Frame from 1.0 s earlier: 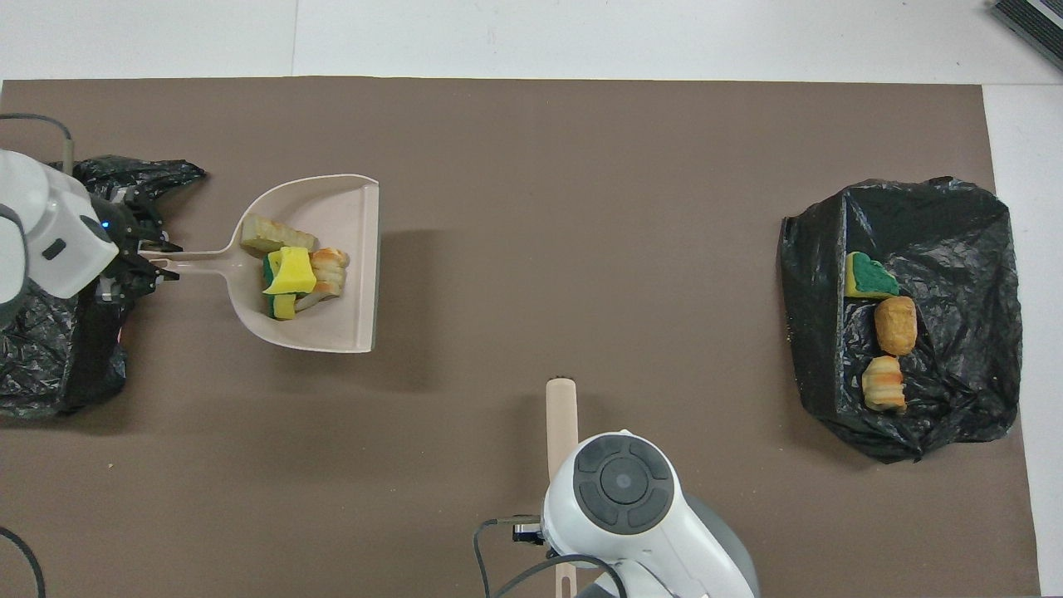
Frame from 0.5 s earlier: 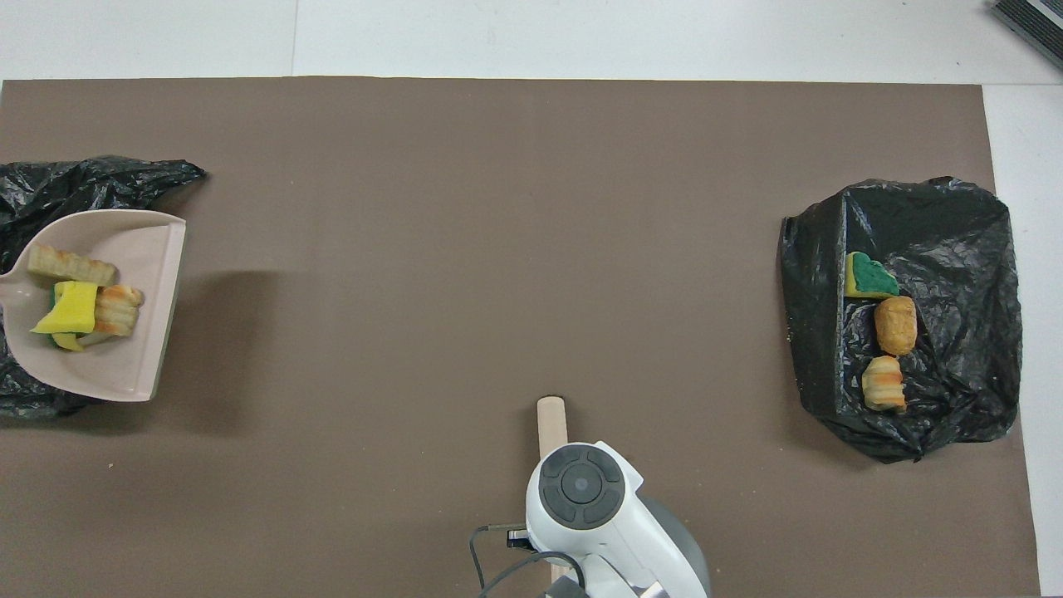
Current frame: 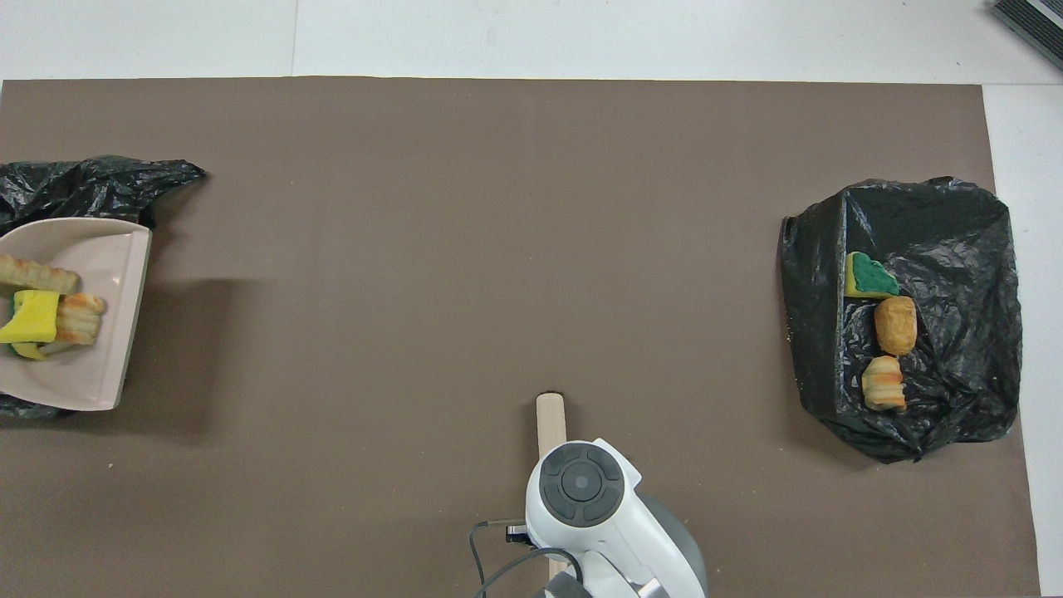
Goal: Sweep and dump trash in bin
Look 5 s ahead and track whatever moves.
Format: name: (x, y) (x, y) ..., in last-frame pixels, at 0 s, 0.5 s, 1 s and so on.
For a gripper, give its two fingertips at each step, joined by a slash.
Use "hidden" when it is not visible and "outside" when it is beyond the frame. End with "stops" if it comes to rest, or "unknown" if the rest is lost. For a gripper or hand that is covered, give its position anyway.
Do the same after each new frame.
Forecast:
beige dustpan: (43, 312) (5, 293) hidden hidden (0, 266) (43, 260) (120, 244) (266, 260) (433, 277) (523, 274) (546, 274)
pale bread slice: (33, 274) hidden hidden (37, 259) (44, 239) hidden (45, 246) stops
striped pastry piece: (75, 321) hidden hidden (46, 302) (48, 309) hidden (48, 311) hidden hidden (48, 311) (48, 311)
small yellow-green sponge piece: (27, 339) hidden hidden (48, 347) (41, 356) (40, 357) (40, 357) hidden hidden (40, 357) (40, 357)
robot's left gripper: outside outside outside outside outside outside (3, 266)/outside (184, 312)/(175, 289) (359, 361)/(343, 344) (486, 386)/(465, 376) (536, 379)/(514, 376)
robot's right gripper: (562, 533)/(544, 533) (566, 505)/(513, 509) (586, 440)/(518, 453) (727, 367)/(655, 364) (859, 322)/(788, 309) (937, 312)/(850, 307) (1026, 286)/(932, 276) (1030, 297)/(936, 287) (1030, 300)/(935, 290) stops

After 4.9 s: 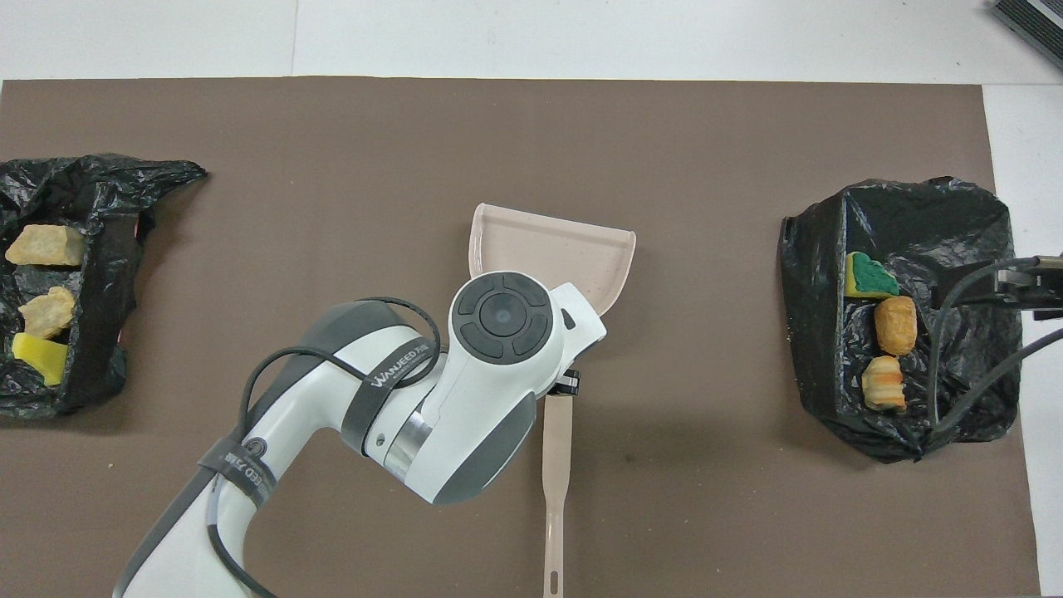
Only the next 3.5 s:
robot's left gripper: (534, 382)/(512, 378) (539, 374)/(518, 371) (549, 367)/(509, 365) (476, 296)/(411, 303) (364, 248)/(296, 247) (224, 244)/(150, 241) (123, 253)/(37, 253) (97, 286)/(4, 287)

